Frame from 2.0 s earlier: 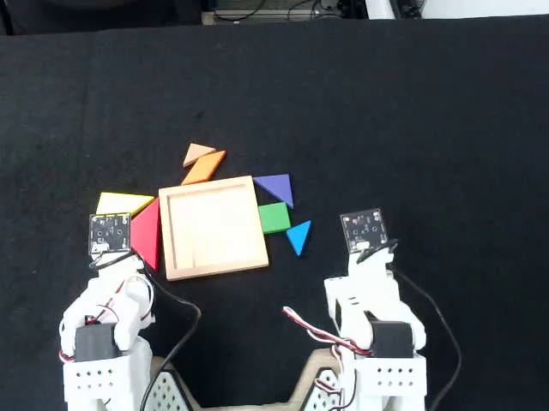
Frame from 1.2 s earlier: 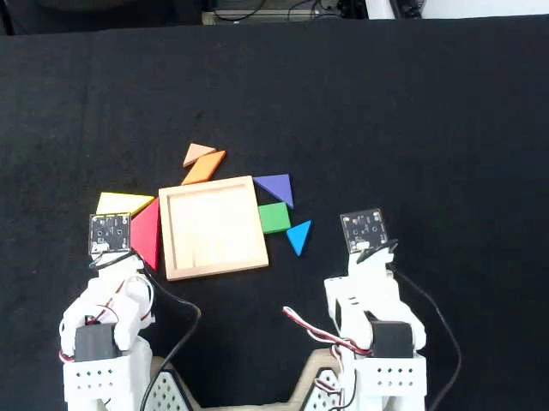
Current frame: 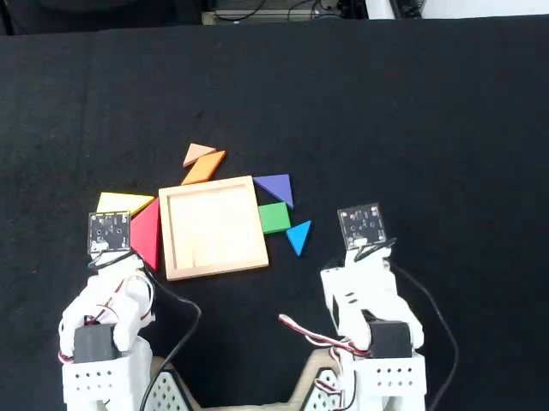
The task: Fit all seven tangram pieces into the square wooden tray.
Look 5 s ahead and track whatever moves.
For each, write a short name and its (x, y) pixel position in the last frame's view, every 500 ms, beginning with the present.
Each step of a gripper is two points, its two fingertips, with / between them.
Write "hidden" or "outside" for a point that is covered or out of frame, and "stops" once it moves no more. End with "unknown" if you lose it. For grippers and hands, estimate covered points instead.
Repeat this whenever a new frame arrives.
left gripper: (119, 276)/(131, 274) (106, 243)/(121, 237) (90, 225)/(112, 219) (75, 207)/(102, 201) (59, 189)/(93, 182) (62, 125)/(97, 121) (74, 68)/(111, 68) (96, 116)/(131, 126) (76, 170)/(107, 186) (88, 189)/(115, 209) (93, 186)/(121, 203)
right gripper: (338, 259)/(347, 258) (336, 227)/(345, 225) (348, 210)/(357, 209) (360, 193)/(369, 192) (372, 176)/(381, 176) (414, 138)/(426, 137) (430, 77)/(443, 76) (367, 101)/(377, 100) (354, 176)/(363, 176) (349, 215)/(358, 214) (346, 218)/(354, 217)

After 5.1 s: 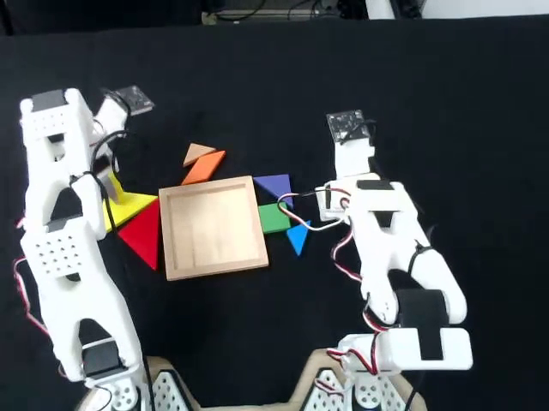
yellow triangle: (119, 209) (119, 209) (122, 206) (116, 192) (110, 177) (105, 163) (181, 201) (223, 239) (218, 242) (216, 256) (216, 277)
square wooden tray: (214, 228) (214, 228) (214, 228) (213, 227) (213, 227) (213, 226) (213, 226) (213, 226) (213, 226) (214, 233) (218, 257)
left gripper: (94, 186)/(123, 202) (96, 194)/(119, 207) (108, 204)/(124, 218) (106, 189)/(122, 202) (104, 174)/(120, 187) (101, 159)/(118, 171) (175, 192)/(185, 212) (216, 227)/(224, 254) (211, 230)/(218, 257) (208, 242)/(214, 272) (210, 253)/(218, 291)
right gripper: (345, 219)/(353, 218) (345, 219)/(353, 218) (337, 222)/(346, 220) (337, 222)/(346, 220) (337, 222)/(346, 220) (337, 222)/(346, 220) (364, 212)/(373, 212) (377, 208)/(385, 209) stops

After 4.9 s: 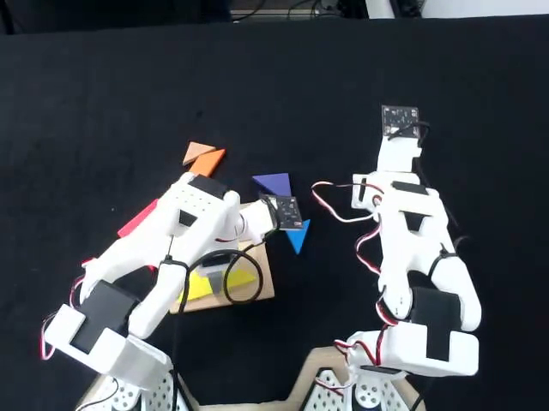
yellow triangle: (215, 277) (216, 277) (216, 277) (218, 279) (222, 282) (226, 286) (228, 287) (228, 286) (224, 275) (222, 268) (222, 268)
square wooden tray: (218, 257) (218, 257) (218, 257) (219, 258) (220, 260) (222, 262) (223, 262) (222, 262) (220, 251) (219, 245) (219, 245)
left gripper: (208, 257)/(216, 294) (201, 238)/(218, 273) (181, 228)/(210, 251) (177, 227)/(205, 245) (172, 228)/(199, 247) (166, 230)/(194, 248) (163, 227)/(191, 245) (163, 218)/(191, 236) (165, 203)/(193, 221) (163, 194)/(192, 212) (140, 190)/(172, 205)

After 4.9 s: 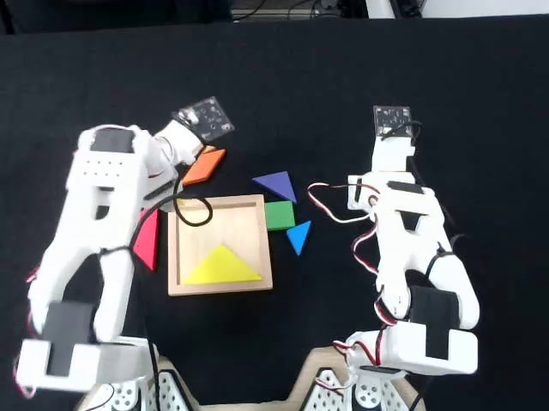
red triangle: (143, 234) (143, 234) (143, 234) (143, 234) (143, 234) (143, 234) (142, 234) (137, 236) (126, 240) stops
left gripper: (153, 187)/(183, 204) (88, 205)/(131, 208) (86, 236)/(137, 232) (101, 236)/(154, 233) (111, 233)/(164, 232) (108, 234)/(160, 234) (110, 236)/(161, 236) (110, 237)/(158, 238) (95, 241)/(143, 239) (88, 257)/(142, 246) (93, 258)/(149, 245)

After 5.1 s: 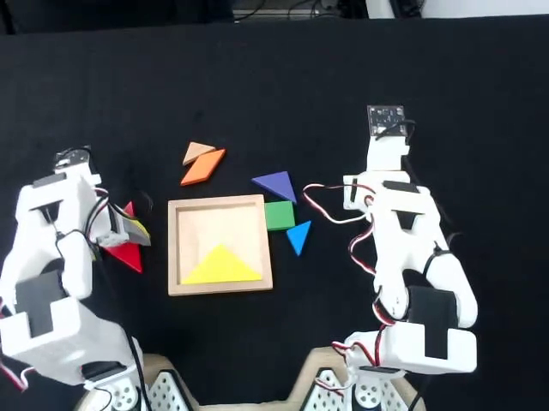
red triangle: (124, 240) (123, 238) (123, 213) (126, 203) (128, 199) (128, 199) (128, 199) (127, 199) (127, 197) stops
left gripper: (94, 257)/(150, 244) (93, 255)/(145, 243) (104, 246)/(135, 247) (94, 197)/(118, 199) (90, 176)/(114, 182) (91, 182)/(125, 193) (99, 190)/(130, 206) (100, 188)/(133, 205) (105, 189)/(136, 206) (110, 190)/(138, 206) (115, 190)/(141, 206)

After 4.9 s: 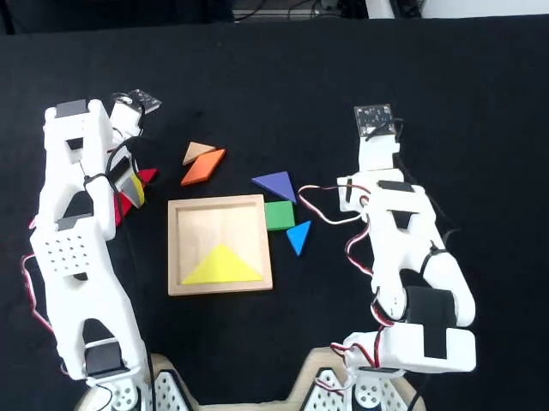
red triangle: (126, 193) (133, 193) (131, 187) (122, 153) (148, 194) (174, 235) (188, 254) (190, 262) (188, 261) stops
left gripper: (114, 190)/(141, 207) (121, 187)/(143, 202) (124, 183)/(141, 196) (117, 152)/(134, 165) (145, 185)/(155, 206) (174, 217)/(175, 246) (189, 236)/(186, 266) (193, 238)/(186, 271) (194, 214)/(190, 248) (157, 186)/(171, 214) (118, 173)/(148, 197)

